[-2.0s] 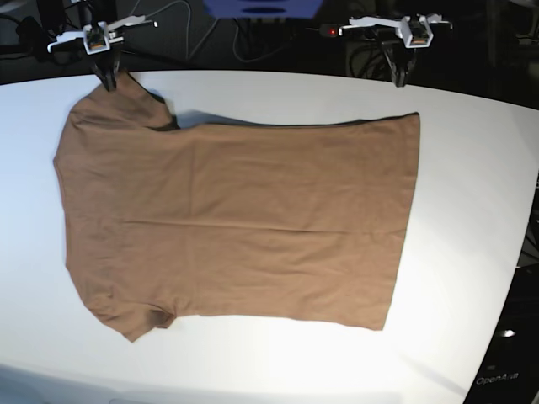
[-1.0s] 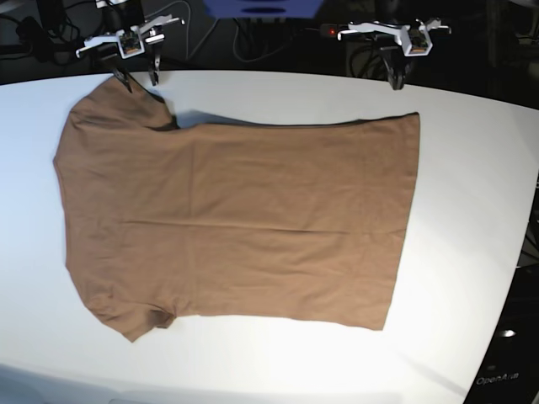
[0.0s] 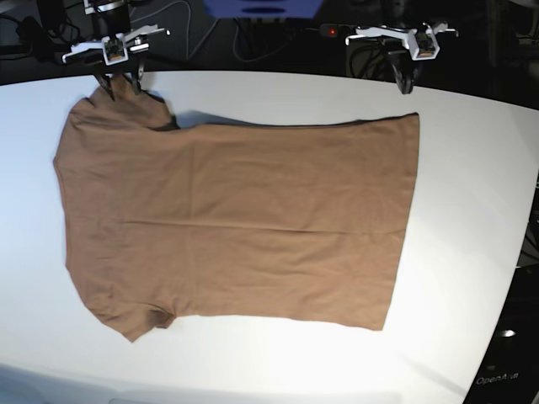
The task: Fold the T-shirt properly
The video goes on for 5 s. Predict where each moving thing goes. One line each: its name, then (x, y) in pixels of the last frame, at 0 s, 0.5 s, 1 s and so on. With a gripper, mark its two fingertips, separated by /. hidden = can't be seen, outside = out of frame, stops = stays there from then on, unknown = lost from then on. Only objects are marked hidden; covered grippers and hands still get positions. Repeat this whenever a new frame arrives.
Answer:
robot's left gripper: (400, 90)/(399, 90) (400, 91)/(399, 91) (414, 90)/(413, 91) (414, 95)/(413, 95) (414, 95)/(413, 95) (419, 95)/(417, 95) stops
robot's right gripper: (130, 91)/(109, 95) (130, 89)/(109, 95) (132, 80)/(111, 85) (139, 78)/(119, 85) (138, 78)/(119, 85) (139, 58)/(117, 65) (109, 73)/(86, 78) (103, 112)/(84, 111) (66, 121)/(56, 117) (79, 94)/(71, 89) (83, 98)/(74, 92)

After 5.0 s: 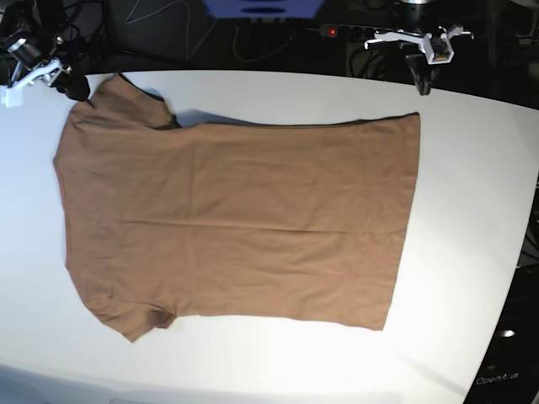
robot's left gripper: (420, 91)/(419, 91) (420, 91)/(419, 91) (420, 91)/(419, 91) (420, 91)/(419, 91) (420, 95)/(419, 95) (420, 95)/(419, 95) (420, 95)/(419, 95) (420, 94)/(419, 94) (419, 86)/(418, 86) (414, 89)/(413, 89) (424, 104)/(423, 105)
robot's right gripper: (83, 98)/(74, 92) (91, 99)/(83, 94) (99, 115)/(90, 110) (95, 114)/(87, 109) (85, 116)/(77, 111) (82, 112)/(73, 107) (83, 106)/(75, 100) (88, 111)/(83, 109) (91, 112)/(90, 111) stops

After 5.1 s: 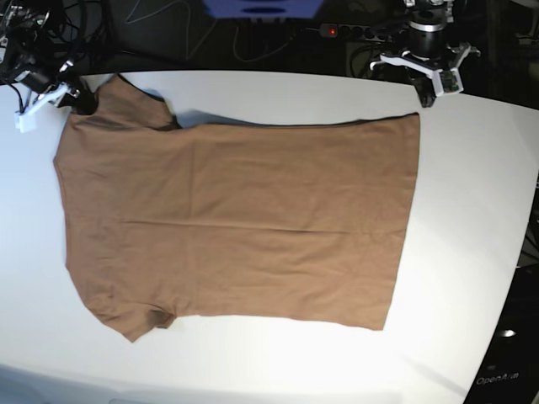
robot's left gripper: (424, 104)/(423, 104) (451, 103)/(416, 104) (436, 110)/(404, 108) (463, 111)/(436, 111) (451, 124)/(424, 122) (459, 113)/(433, 113) (459, 109)/(434, 110) (438, 106)/(415, 104) (435, 112)/(412, 110) (420, 126)/(400, 126) (411, 127)/(391, 127)

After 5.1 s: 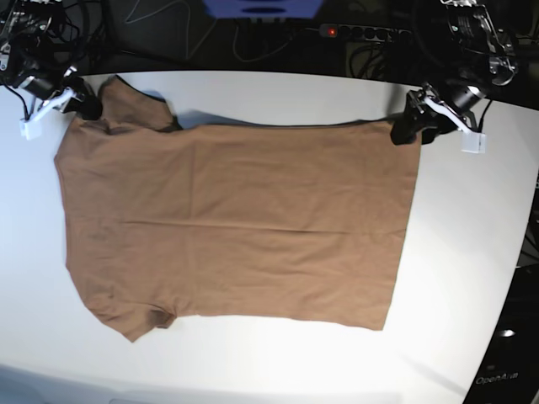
brown T-shirt: (228, 215) (228, 215) (230, 217) (232, 223) (234, 232) (234, 241) (229, 245) (227, 250) (228, 254) stops
robot's left gripper: (410, 127)/(391, 127) (397, 119)/(395, 119) (397, 120)/(395, 120) (405, 136)/(403, 136) (406, 155)/(405, 155) (408, 179)/(406, 179) (392, 215)/(390, 214) (398, 229)/(396, 228) (407, 244)/(405, 243) (414, 242)/(411, 242) (389, 259)/(387, 258)
robot's right gripper: (97, 116)/(96, 116) (96, 116)/(96, 116) (87, 134)/(86, 134) (75, 153)/(74, 153) (69, 181)/(68, 181) (87, 207)/(86, 207) (81, 218)/(80, 218) (77, 230)/(76, 230) (87, 255)/(86, 255) (89, 252)/(88, 253) (91, 243)/(90, 243)

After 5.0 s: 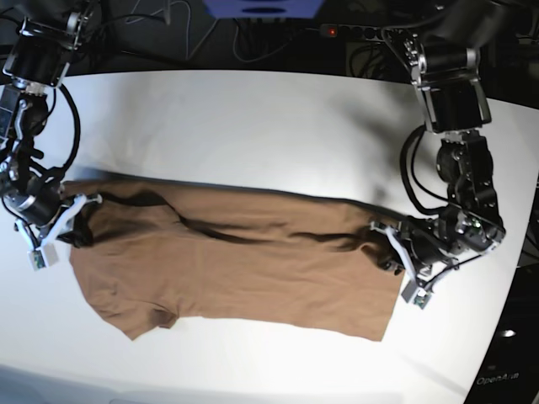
robot's left gripper: (389, 259)/(387, 258) (387, 257)/(385, 256) (393, 259)/(391, 258) (393, 259)/(391, 258) (394, 272)/(392, 271) (394, 276)/(392, 275) (408, 280)/(389, 276) (438, 266)/(418, 264) (399, 265)/(391, 264) (375, 250)/(373, 250) (379, 227)/(377, 227)
robot's right gripper: (91, 243)/(90, 243) (92, 251)/(91, 252) (96, 244)/(94, 244) (114, 242)/(113, 242) (111, 240)/(110, 241) (106, 245)/(105, 245) (120, 240)/(89, 247) (89, 241)/(77, 242) (87, 236)/(87, 236) (101, 217)/(100, 217) (102, 200)/(102, 200)

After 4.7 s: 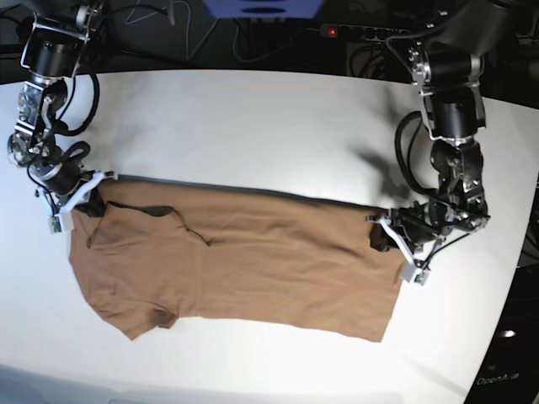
brown T-shirt: (231, 254) (231, 251) (233, 237) (234, 212) (237, 194) (241, 186) (243, 183) stops
robot's left gripper: (376, 241)/(375, 240) (378, 224)/(377, 223) (392, 202)/(390, 201) (395, 172)/(393, 171) (397, 137)/(396, 137) (406, 128)/(404, 128) (409, 128)/(407, 128) (408, 131)/(407, 130) (404, 125)/(402, 124) (429, 169)/(426, 168) (448, 235)/(446, 234)
robot's right gripper: (101, 214)/(101, 214) (102, 193)/(102, 193) (101, 173)/(100, 173) (101, 139)/(101, 139) (102, 123)/(102, 123) (98, 124)/(98, 124) (96, 126)/(95, 126) (89, 138)/(89, 138) (96, 136)/(96, 137) (92, 155)/(92, 155) (51, 271)/(50, 271)

